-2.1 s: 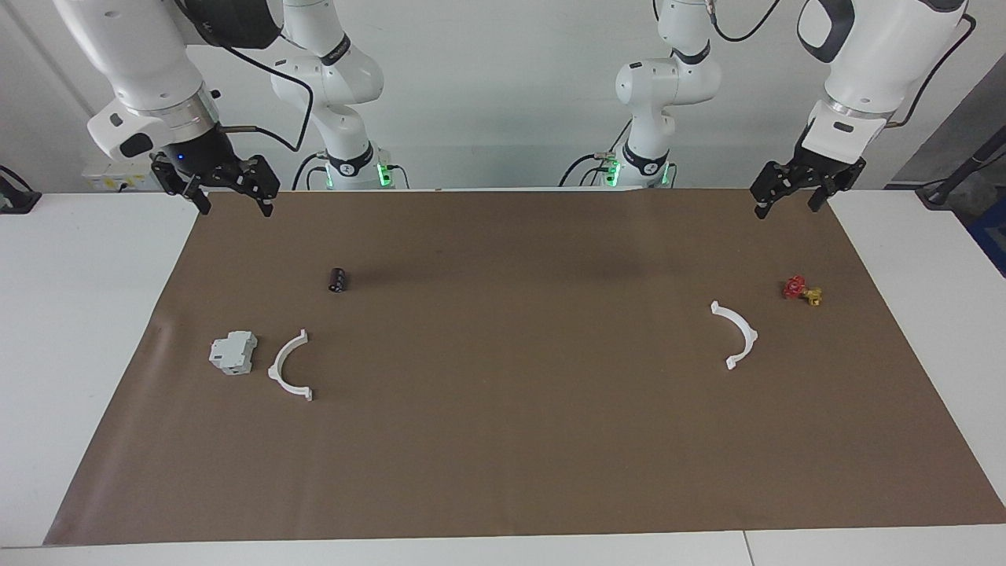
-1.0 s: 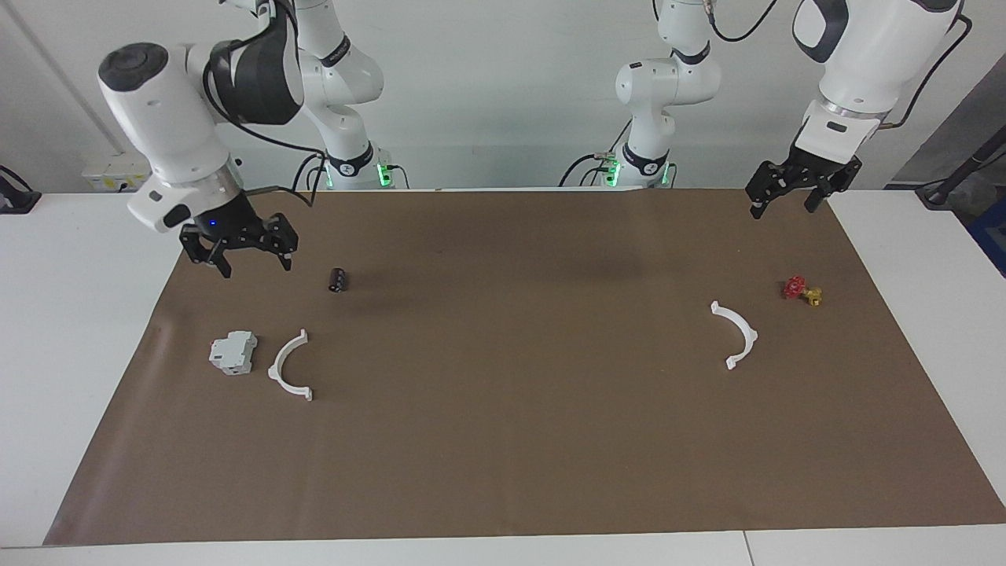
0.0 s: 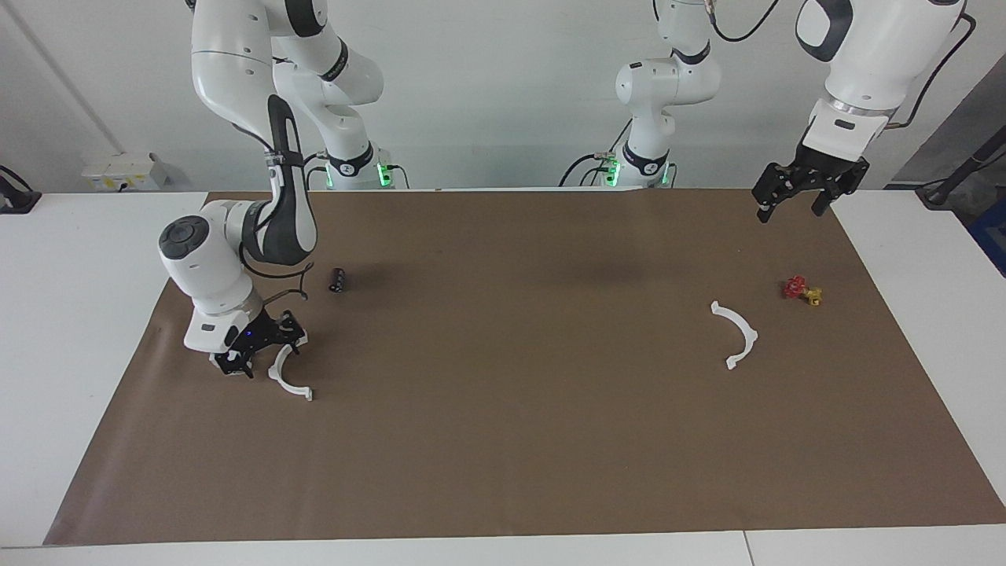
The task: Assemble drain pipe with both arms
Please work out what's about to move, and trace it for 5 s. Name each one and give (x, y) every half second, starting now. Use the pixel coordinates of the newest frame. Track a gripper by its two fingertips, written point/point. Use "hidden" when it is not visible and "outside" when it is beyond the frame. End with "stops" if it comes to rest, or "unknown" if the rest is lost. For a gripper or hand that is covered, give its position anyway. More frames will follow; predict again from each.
white half-ring pipe clamp: (289, 365) (301, 362) (313, 359) (327, 357) (403, 348) (482, 340) (498, 338) (502, 334) stops
robot's right gripper: (250, 374)/(293, 353) (257, 378)/(293, 360) (270, 376)/(283, 370) (306, 369)/(317, 364) (422, 344)/(432, 342) (473, 340)/(483, 340) (481, 339)/(490, 339) (486, 336)/(495, 335) (481, 335)/(500, 334) (449, 317)/(495, 317) (315, 282)/(368, 283)

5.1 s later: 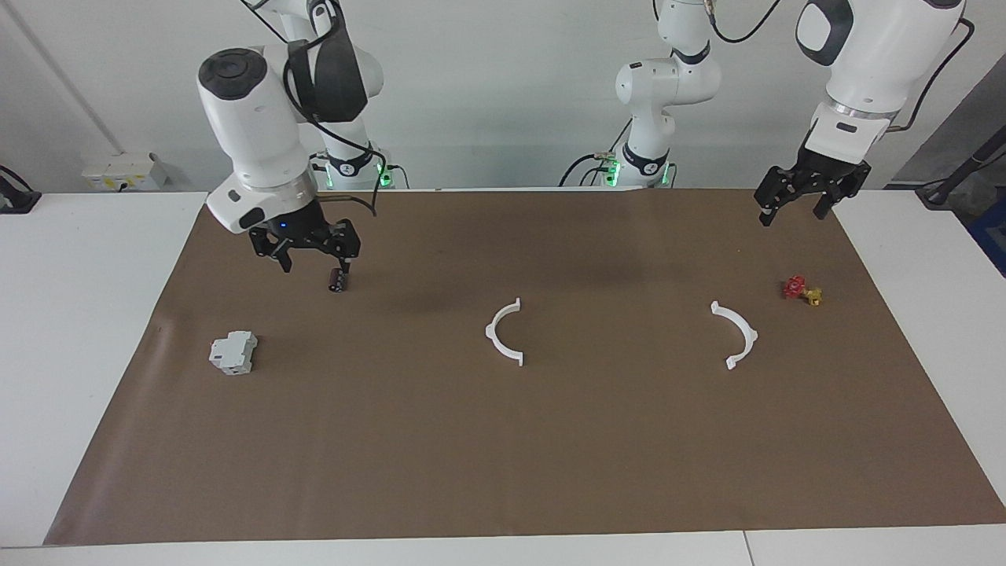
white half-ring pipe clamp: (736, 333) (736, 333) (736, 333) (736, 333) (736, 333) (736, 333) (733, 334) (725, 336) (702, 337) (631, 328) (563, 317)
robot's left gripper: (771, 220)/(822, 213) (765, 244)/(812, 235) (747, 286)/(788, 275) (742, 310)/(775, 297) (732, 328)/(763, 313) (731, 330)/(762, 315) (724, 331)/(749, 321) (732, 329)/(735, 328) (725, 332)/(728, 331) (619, 318)/(622, 317) (555, 302)/(558, 301)
robot's right gripper: (292, 269)/(346, 270) (218, 249)/(272, 249) (187, 240)/(243, 240) (182, 208)/(241, 210) (206, 211)/(265, 211) stops

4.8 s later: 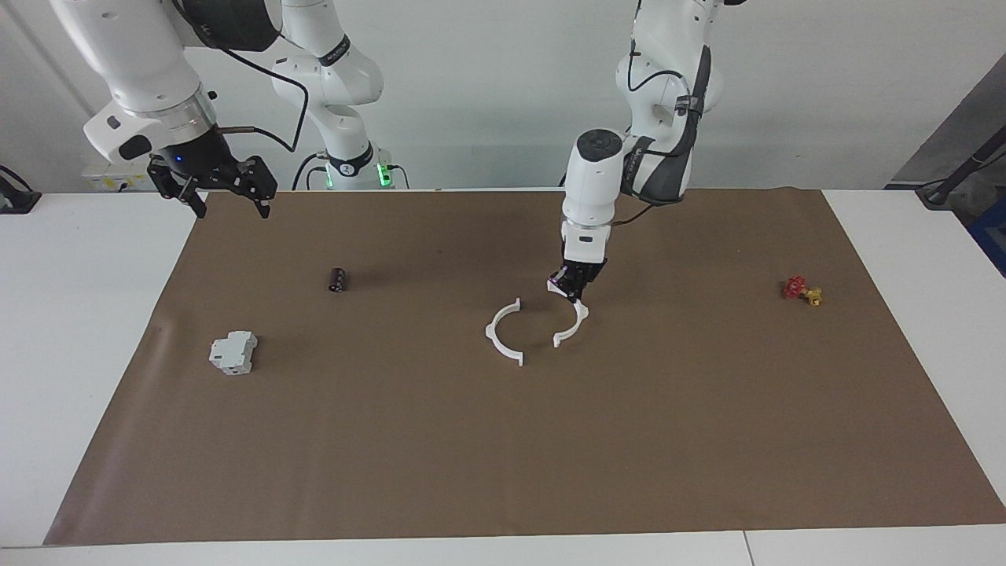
white half-ring pipe clamp: (571, 313) (553, 322) (550, 331) (554, 334) (548, 331) (541, 329) stops
robot's left gripper: (576, 303)/(578, 302) (545, 313)/(548, 311) (554, 320)/(556, 319) (559, 323)/(561, 322) (552, 321)/(555, 320) (544, 317)/(546, 316) (542, 318)/(544, 316) (541, 319)/(544, 318) (542, 321)/(544, 320) (542, 322)/(545, 320) (530, 328)/(556, 310)

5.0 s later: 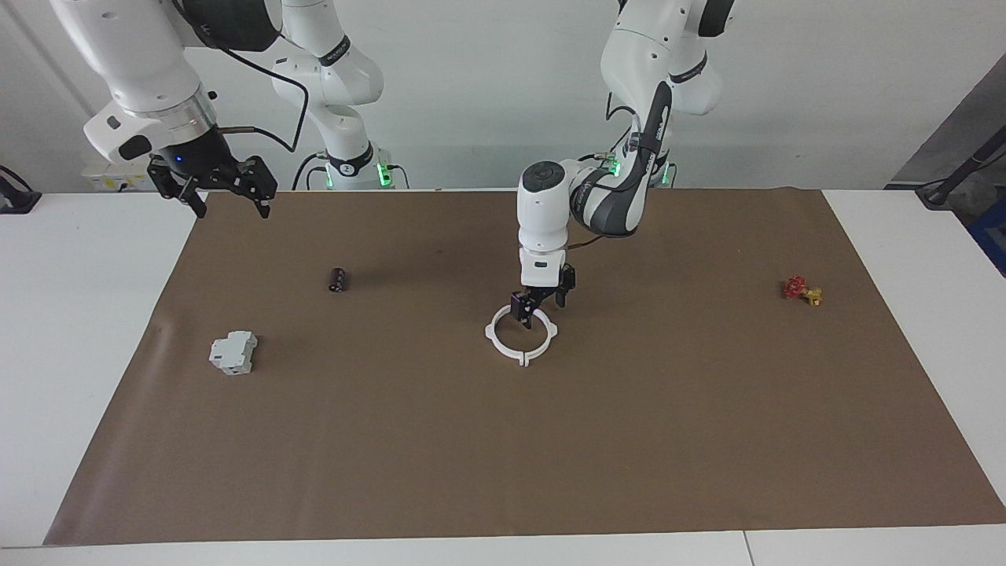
robot's left gripper: (529, 328)/(558, 309) (532, 327)/(563, 307) (547, 316)/(579, 293) (610, 269)/(650, 249) (691, 233)/(737, 220) (750, 219)/(798, 211) (768, 190)/(820, 183) (772, 195)/(825, 189) (770, 201)/(823, 195) (768, 188)/(823, 183) (765, 190)/(820, 186)

